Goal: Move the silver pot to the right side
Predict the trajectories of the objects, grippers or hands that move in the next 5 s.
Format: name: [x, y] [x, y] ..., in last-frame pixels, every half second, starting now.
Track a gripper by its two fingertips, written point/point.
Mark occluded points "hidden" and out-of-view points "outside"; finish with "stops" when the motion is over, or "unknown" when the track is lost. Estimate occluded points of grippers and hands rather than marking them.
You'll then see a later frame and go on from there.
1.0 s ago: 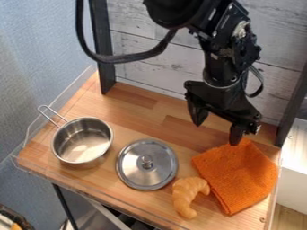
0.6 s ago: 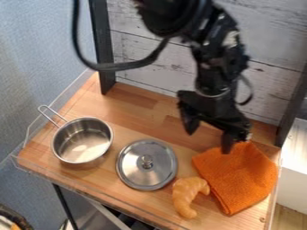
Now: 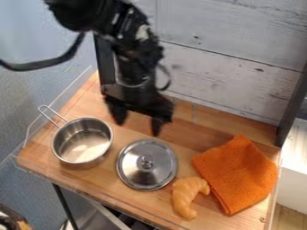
silver pot: [82, 141] [81, 141] [79, 142] [77, 142] [74, 142] [74, 139] [78, 131] [113, 111] [152, 109] [180, 119] [189, 124]
black robot gripper: [120, 125]/[155, 136] [91, 126]/[125, 134] [93, 135]/[119, 140] [96, 143]/[114, 146] [98, 151]/[108, 153] [98, 146]/[106, 148] [98, 130]/[105, 132] [133, 108]/[141, 110] [177, 107]/[185, 109] [203, 122]/[210, 124] [209, 129]/[220, 133]

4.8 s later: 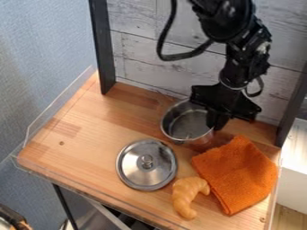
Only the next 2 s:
black robot gripper: [210, 128]/[217, 130] [207, 131]/[224, 137] [201, 129]/[229, 138] [191, 117]/[227, 128] [186, 106]/[223, 117]

